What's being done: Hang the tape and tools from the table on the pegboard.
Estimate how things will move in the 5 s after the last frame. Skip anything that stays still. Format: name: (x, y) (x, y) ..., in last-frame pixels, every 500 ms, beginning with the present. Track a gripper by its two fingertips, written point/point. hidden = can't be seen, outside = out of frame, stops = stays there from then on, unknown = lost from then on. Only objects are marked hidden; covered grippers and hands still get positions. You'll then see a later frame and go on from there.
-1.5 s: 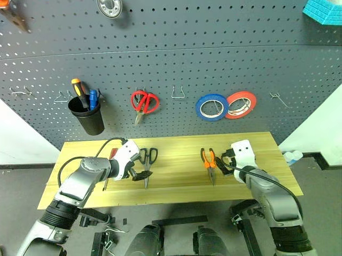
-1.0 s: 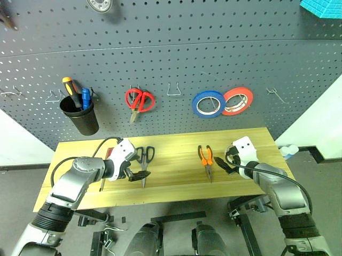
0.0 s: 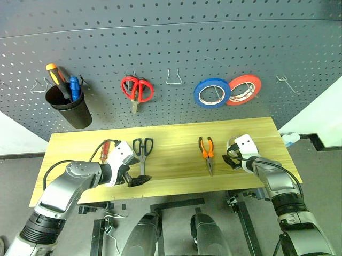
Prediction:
white tape roll: (237, 144) (238, 143) (238, 142) (245, 142) (260, 142) (279, 140) (284, 127) (288, 114) (290, 98) (289, 90) (289, 91)
left gripper: (152, 177)/(140, 161) (148, 180)/(136, 164) (145, 183)/(132, 167) (144, 181)/(131, 165) (146, 175)/(134, 159) (150, 168)/(137, 153) (152, 166)/(141, 149) (155, 163)/(144, 145) (157, 161)/(146, 142) (156, 159)/(145, 141) (153, 162)/(143, 142)
right gripper: (222, 155)/(235, 145) (225, 151)/(234, 144) (228, 148)/(233, 143) (235, 146)/(239, 143) (249, 146)/(252, 144) (265, 144)/(268, 142) (268, 129)/(272, 128) (271, 115)/(276, 114) (271, 100)/(277, 99) (271, 92)/(276, 90) (272, 92)/(277, 91)

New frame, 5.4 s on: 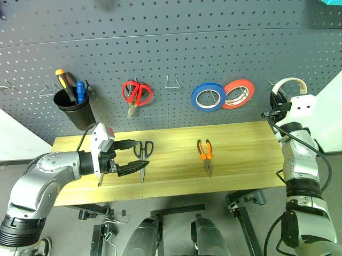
white tape roll: (289, 92) (289, 94) (286, 95) (283, 93) stops
left gripper: (150, 162)/(139, 142) (149, 162)/(138, 142) (151, 155)/(140, 135) (152, 150)/(141, 129) (153, 149)/(141, 127) (153, 147)/(141, 126) (153, 147)/(140, 125) (152, 147)/(139, 126) (151, 147)/(139, 127) (150, 144)/(137, 127) (150, 145)/(137, 128)

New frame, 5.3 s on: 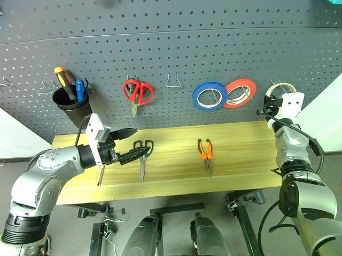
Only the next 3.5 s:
left gripper: (151, 147)/(138, 130) (151, 146)/(138, 129) (152, 145)/(139, 128) (152, 144)/(140, 127) (154, 143)/(141, 126) stops

